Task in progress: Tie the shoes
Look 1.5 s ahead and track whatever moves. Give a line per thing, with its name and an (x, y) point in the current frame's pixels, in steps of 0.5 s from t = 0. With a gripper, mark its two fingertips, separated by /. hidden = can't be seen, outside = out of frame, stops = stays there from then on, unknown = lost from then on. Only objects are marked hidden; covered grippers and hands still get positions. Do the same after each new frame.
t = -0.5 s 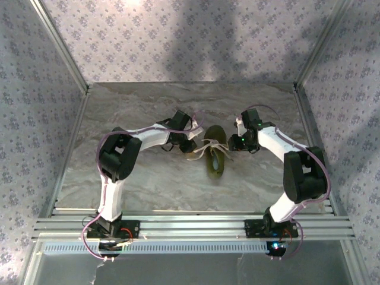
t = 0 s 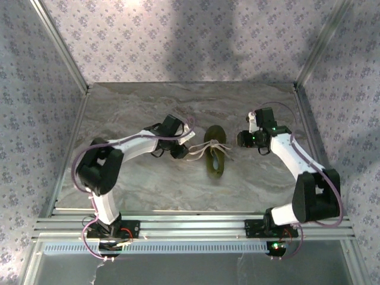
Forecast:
robot's left gripper: (181, 147)/(185, 152) (152, 134)/(163, 141) (106, 139)/(126, 138) (112, 140)/(131, 139)
robot's right gripper: (240, 140)/(248, 141) (245, 142)/(260, 142) (254, 141)/(275, 143) (253, 138)/(273, 139)

